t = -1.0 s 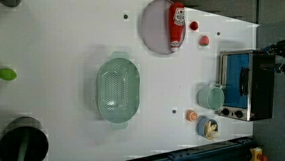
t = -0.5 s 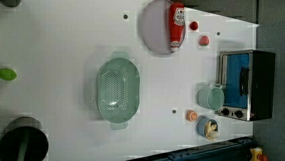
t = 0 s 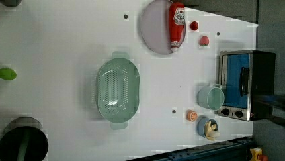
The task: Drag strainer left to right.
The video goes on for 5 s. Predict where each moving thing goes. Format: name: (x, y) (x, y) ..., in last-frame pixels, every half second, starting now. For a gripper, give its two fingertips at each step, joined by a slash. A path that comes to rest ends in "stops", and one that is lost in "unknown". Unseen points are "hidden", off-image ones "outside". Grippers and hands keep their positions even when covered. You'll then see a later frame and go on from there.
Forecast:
green oval strainer: (118, 90) (118, 90) (118, 90) (120, 90) (122, 90) (126, 90) (137, 90) (148, 89) (161, 89) (170, 88) (180, 85)
black robot gripper: (252, 98)/(258, 116) (155, 98)/(171, 113) (126, 91)/(137, 112) (127, 87)/(135, 108) (127, 82)/(133, 104) (130, 79)/(133, 100) (141, 78)/(143, 99) (152, 77)/(154, 97) (164, 78)/(165, 97) (173, 77)/(174, 96) (183, 74)/(184, 92)

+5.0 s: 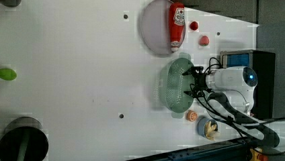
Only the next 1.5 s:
green oval strainer: (179, 85) (190, 85) (193, 85) (195, 85)
black robot gripper: (182, 74)/(183, 92) (193, 75)/(194, 93) (195, 76)/(198, 93) (196, 76)/(201, 93)

